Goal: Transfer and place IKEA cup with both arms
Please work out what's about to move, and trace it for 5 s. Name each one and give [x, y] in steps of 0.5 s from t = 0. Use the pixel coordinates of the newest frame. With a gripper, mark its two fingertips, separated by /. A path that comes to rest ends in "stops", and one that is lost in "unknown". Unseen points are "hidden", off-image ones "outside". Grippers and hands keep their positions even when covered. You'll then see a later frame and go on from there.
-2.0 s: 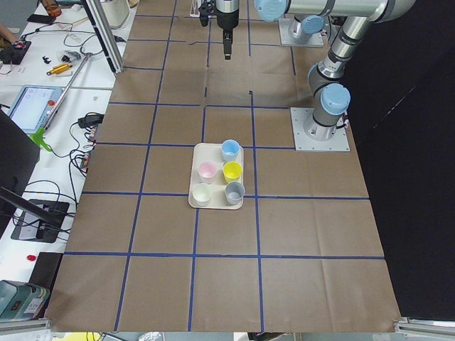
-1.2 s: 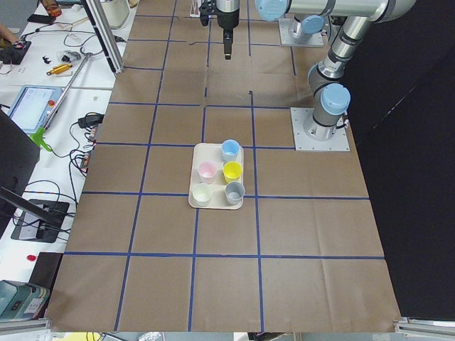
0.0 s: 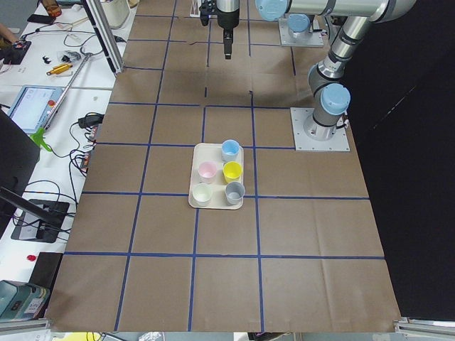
black robot gripper: [227, 59]/[227, 54] [227, 59]/[227, 54] [227, 59]/[227, 54] [227, 59]/[227, 54] [227, 59]/[227, 54] [227, 59]/[227, 54] [227, 59]/[227, 54] [227, 59]/[227, 54] [228, 56]/[228, 53] [230, 47]/[231, 47] [228, 30]/[228, 34]

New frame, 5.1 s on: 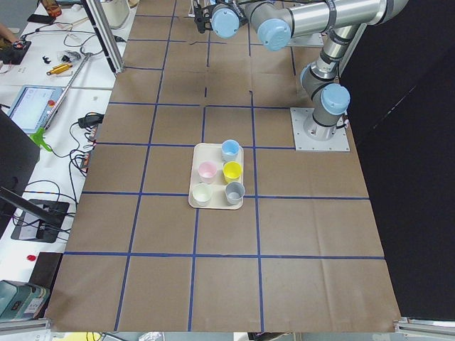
light blue cup: hidden hidden hidden hidden hidden hidden hidden [216, 38] [213, 87] [210, 111] [207, 132]
black robot gripper: [227, 28]/[227, 31] [222, 22]/[222, 27] [216, 16]/[216, 22] [216, 11]/[216, 17] [216, 10]/[216, 14] [217, 9]/[217, 12] [216, 20]/[216, 21] [215, 38]/[215, 37] [213, 84]/[213, 81] [210, 108]/[210, 105] [207, 129]/[207, 126]

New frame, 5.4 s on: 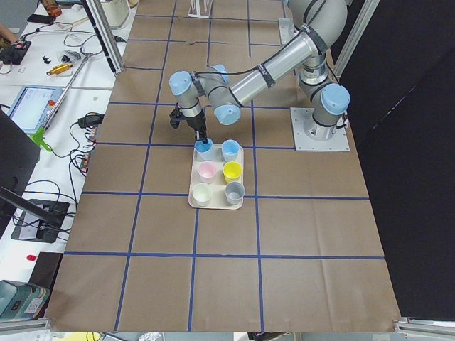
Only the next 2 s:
black robot gripper: [205, 146]/[204, 143] [208, 146]/[207, 143] [208, 128]/[207, 124] [208, 106]/[207, 101] [207, 75]/[207, 70]

